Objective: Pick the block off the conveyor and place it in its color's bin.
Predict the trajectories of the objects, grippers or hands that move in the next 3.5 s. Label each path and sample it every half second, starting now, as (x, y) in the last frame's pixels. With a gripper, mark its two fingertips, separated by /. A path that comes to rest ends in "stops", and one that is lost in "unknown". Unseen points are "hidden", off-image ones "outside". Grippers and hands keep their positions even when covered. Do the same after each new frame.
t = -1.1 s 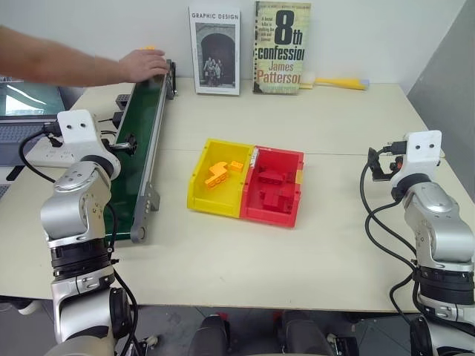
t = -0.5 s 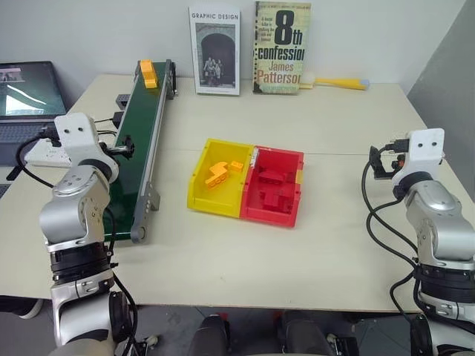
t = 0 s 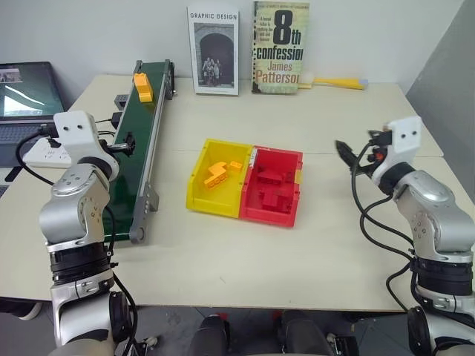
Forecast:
yellow-orange toy block: (143, 88) (140, 103) (135, 120) (136, 127) (141, 126) (179, 120) (209, 154) (232, 182)
left gripper: (93, 142)/(131, 139) (98, 139)/(135, 137) (105, 137)/(140, 136) (116, 133)/(146, 132) (130, 126)/(151, 126) (171, 111)/(190, 114) (197, 125)/(218, 136) (213, 140)/(237, 158)
right gripper: (335, 141)/(369, 132) (298, 150)/(321, 129) (274, 160)/(290, 131) (272, 164)/(288, 134) (276, 166)/(292, 136) (285, 177)/(302, 147) (288, 183)/(306, 153) (291, 188)/(310, 157)

